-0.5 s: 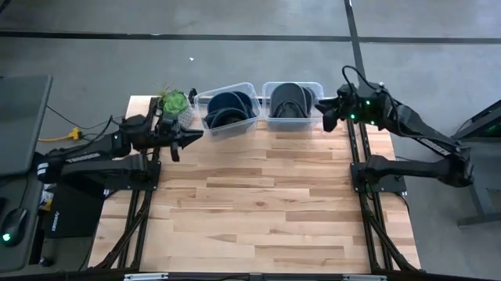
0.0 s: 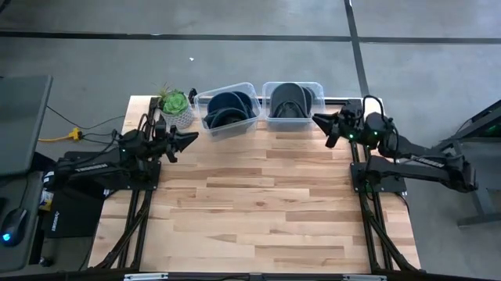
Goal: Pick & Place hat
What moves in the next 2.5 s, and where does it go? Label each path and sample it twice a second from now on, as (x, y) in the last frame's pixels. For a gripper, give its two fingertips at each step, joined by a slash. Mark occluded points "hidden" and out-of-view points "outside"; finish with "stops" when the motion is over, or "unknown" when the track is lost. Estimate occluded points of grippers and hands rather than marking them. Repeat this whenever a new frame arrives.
robot's right gripper: (311, 117)/(313, 114) (317, 118)/(318, 116) (315, 126)/(316, 123) (317, 136)/(317, 134) (324, 142)/(323, 139) (323, 147)/(323, 144)

